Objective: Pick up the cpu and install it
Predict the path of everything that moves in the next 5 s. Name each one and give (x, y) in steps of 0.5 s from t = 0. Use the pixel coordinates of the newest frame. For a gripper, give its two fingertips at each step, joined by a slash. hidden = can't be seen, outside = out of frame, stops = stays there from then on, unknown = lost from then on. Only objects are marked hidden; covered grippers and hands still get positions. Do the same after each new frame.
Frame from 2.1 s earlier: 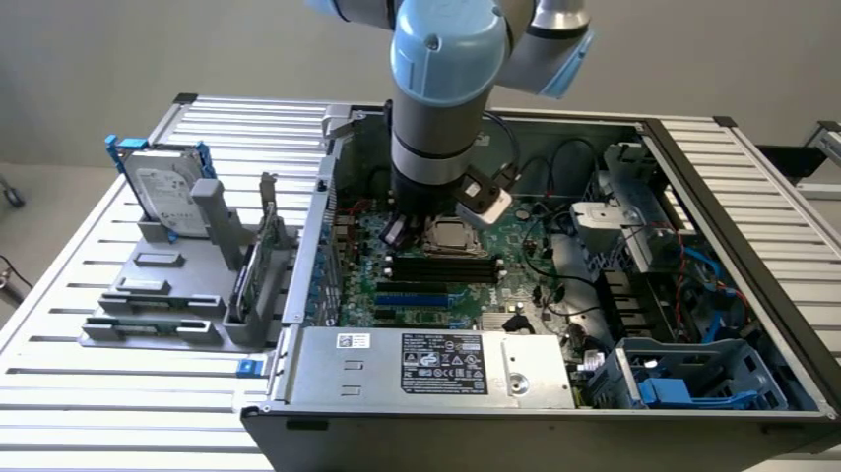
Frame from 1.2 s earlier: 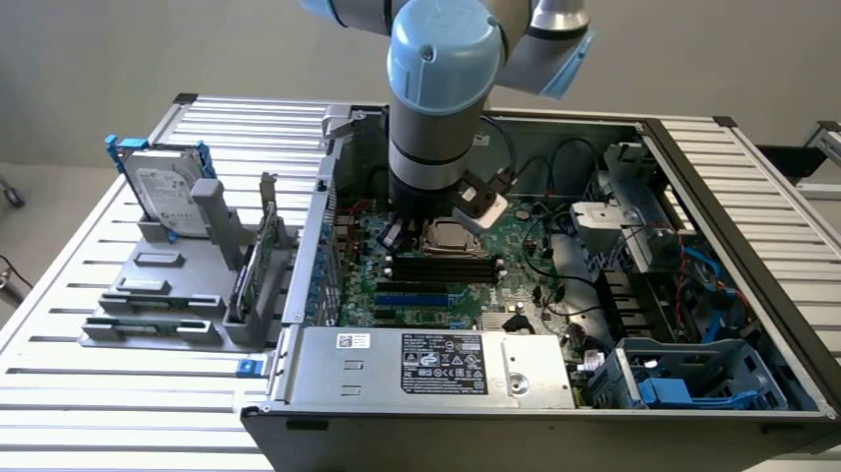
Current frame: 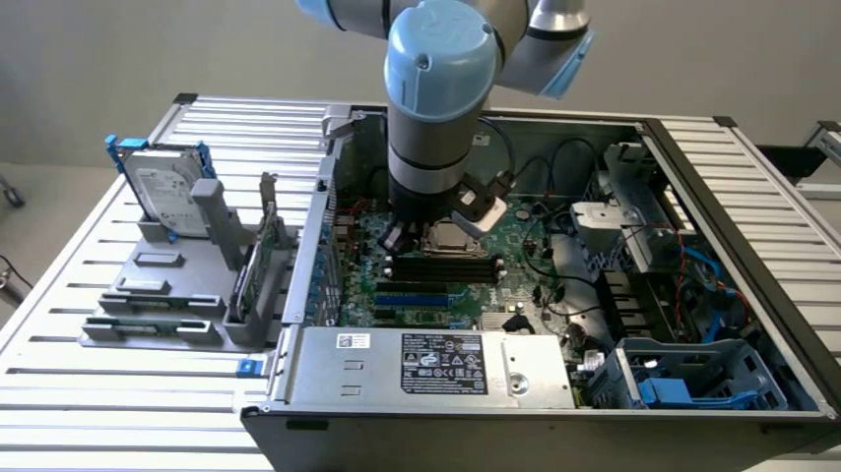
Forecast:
gripper: (419, 246)/(419, 246) (420, 246)/(420, 246) (420, 246)/(420, 245) (421, 238)/(421, 238) (422, 231)/(422, 231) (426, 228)/(426, 227) (428, 228)/(429, 228) (430, 230)/(430, 230) (430, 234)/(431, 234) (430, 239)/(430, 239) (427, 242)/(428, 242)

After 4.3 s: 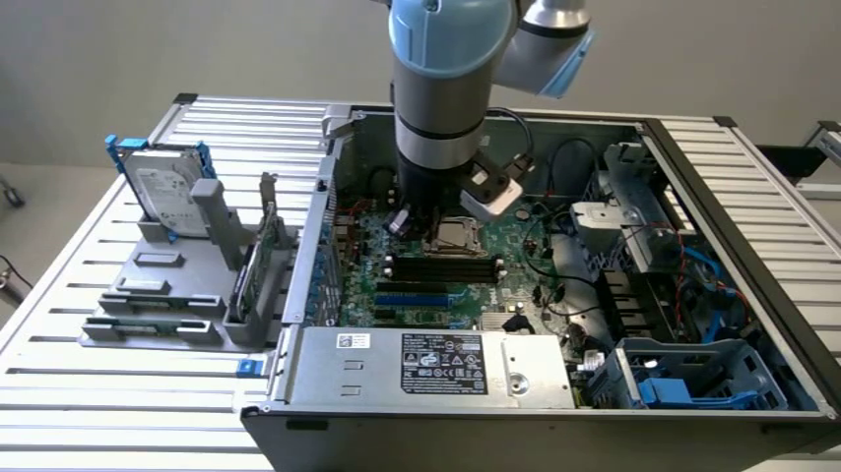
gripper: (430, 237)/(431, 237) (429, 241)/(429, 241) (425, 243)/(425, 243) (422, 245)/(422, 244) stops

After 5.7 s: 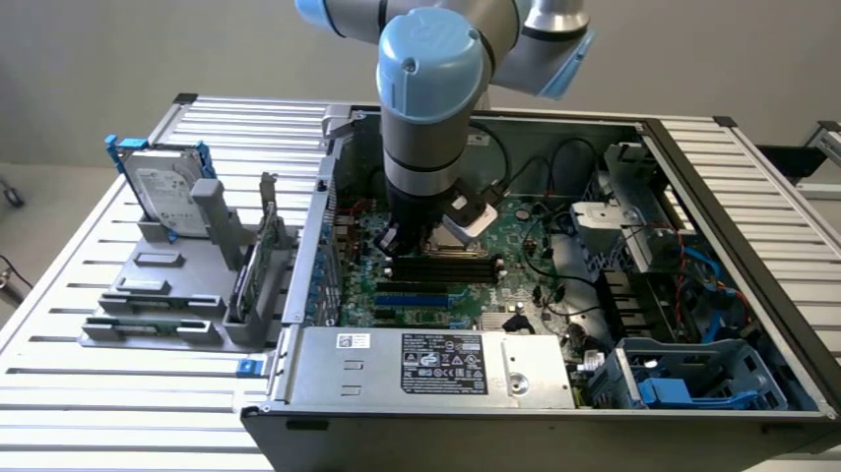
gripper: (419, 251)/(419, 250) (419, 251)/(419, 251) (418, 251)/(419, 251) (419, 252)/(419, 252) (419, 252)/(419, 252) (419, 246)/(419, 246) (418, 237)/(418, 236) (416, 227)/(417, 227) (415, 224)/(415, 223) stops

